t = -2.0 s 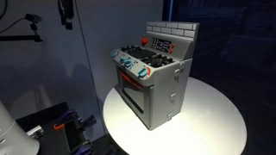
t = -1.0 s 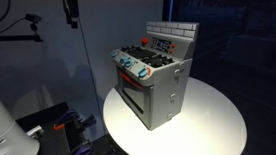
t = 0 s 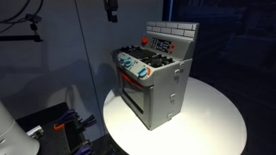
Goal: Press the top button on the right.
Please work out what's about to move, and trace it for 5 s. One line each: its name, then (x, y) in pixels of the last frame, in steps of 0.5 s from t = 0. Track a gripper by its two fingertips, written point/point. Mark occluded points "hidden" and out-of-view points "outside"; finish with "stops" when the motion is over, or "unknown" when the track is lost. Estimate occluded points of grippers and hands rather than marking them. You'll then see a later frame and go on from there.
gripper: (114, 23)/(111, 22) (128, 24)/(126, 24) (137, 29)/(136, 29) (147, 34)/(146, 32) (151, 33)/(149, 32) (151, 36)/(150, 34) (157, 42)/(157, 38) (164, 46)/(163, 42) (169, 47)/(168, 43) (171, 49)/(169, 45) (170, 51)/(169, 46)

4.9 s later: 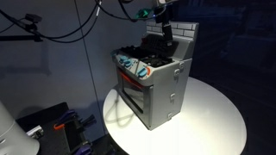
gripper: (170, 51)/(169, 46) (171, 51)/(169, 46) (171, 51)/(169, 46) (172, 50)/(170, 46) (173, 50)/(171, 46) (174, 50)/(172, 46) (175, 50)/(173, 46) (171, 51)/(168, 48) (161, 46)/(157, 44) (148, 38)/(141, 38) (140, 31)/(131, 32)

